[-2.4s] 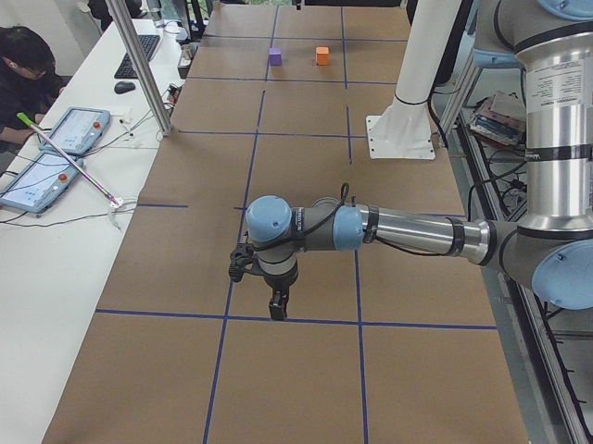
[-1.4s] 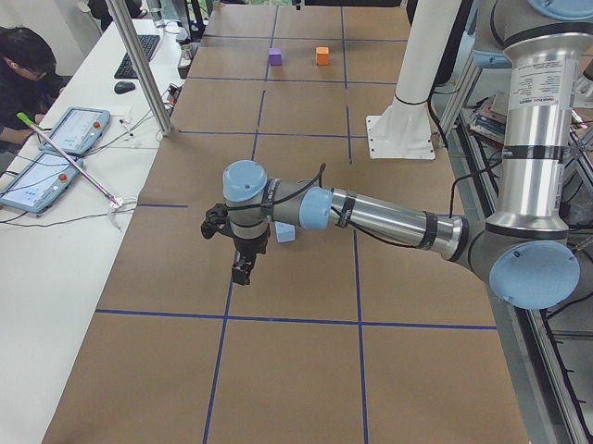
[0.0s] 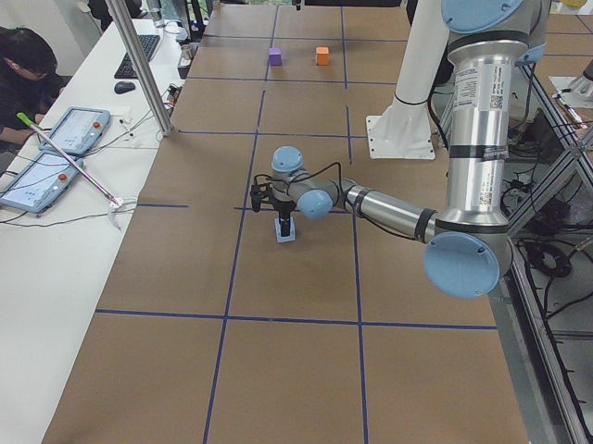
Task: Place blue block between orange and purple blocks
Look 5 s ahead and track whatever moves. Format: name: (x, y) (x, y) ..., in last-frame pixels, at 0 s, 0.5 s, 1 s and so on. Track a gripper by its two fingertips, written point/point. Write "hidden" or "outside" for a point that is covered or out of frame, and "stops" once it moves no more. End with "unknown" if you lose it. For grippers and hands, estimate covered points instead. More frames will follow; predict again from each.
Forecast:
light blue block: (285, 230) (284, 227) (283, 224) (279, 173) (279, 131) (291, 112) (293, 109) (290, 119) (286, 129) stops
left gripper: (285, 236)/(285, 228) (287, 234)/(284, 227) (288, 232)/(283, 225) (284, 182)/(280, 176) (284, 140)/(281, 135) (296, 120)/(293, 116) (296, 117)/(294, 113) (288, 127)/(287, 122) (279, 137)/(280, 131) (259, 171)/(263, 169) (240, 205)/(245, 206)
right gripper: (298, 10)/(298, 8) (298, 10)/(298, 8) (298, 10)/(298, 8) (299, 10)/(299, 8) (299, 10)/(299, 8) (299, 10)/(299, 8) (297, 11)/(297, 9) (294, 12)/(294, 10) (290, 14)/(290, 11) (287, 40)/(287, 37) (285, 67)/(285, 64)

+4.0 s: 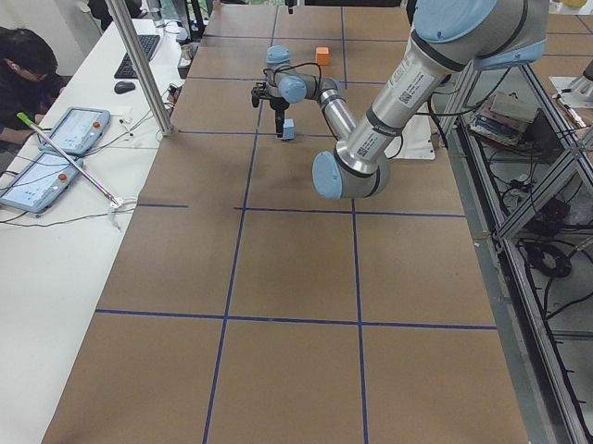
light blue block: (286, 129) (286, 129) (286, 129) (286, 129) (286, 129) (286, 129) (286, 129) (284, 102) (281, 75) (283, 60) (290, 59)
left gripper: (279, 137)/(280, 131) (259, 171)/(263, 169) (240, 205)/(245, 206) (229, 228)/(235, 230) (228, 232)/(235, 234) stops
right gripper: (290, 14)/(290, 11) (287, 40)/(287, 37) (285, 67)/(285, 64) (284, 95)/(284, 91) (284, 119)/(284, 114) (286, 126)/(286, 121) (288, 133)/(287, 128) (286, 107)/(285, 101) (283, 80)/(283, 75) (284, 63)/(284, 58) (290, 58)/(290, 55)

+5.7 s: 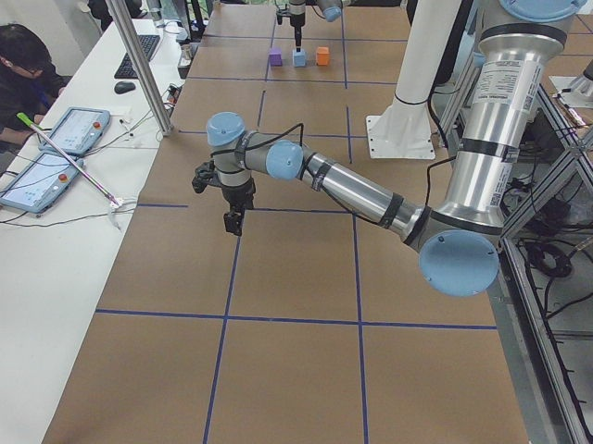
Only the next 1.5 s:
left gripper: (230, 232)/(238, 235) (225, 243)/(234, 246) (224, 289)/(234, 289) (225, 330)/(235, 327)
right gripper: (298, 52)/(298, 49) (297, 38)/(297, 35) outside outside

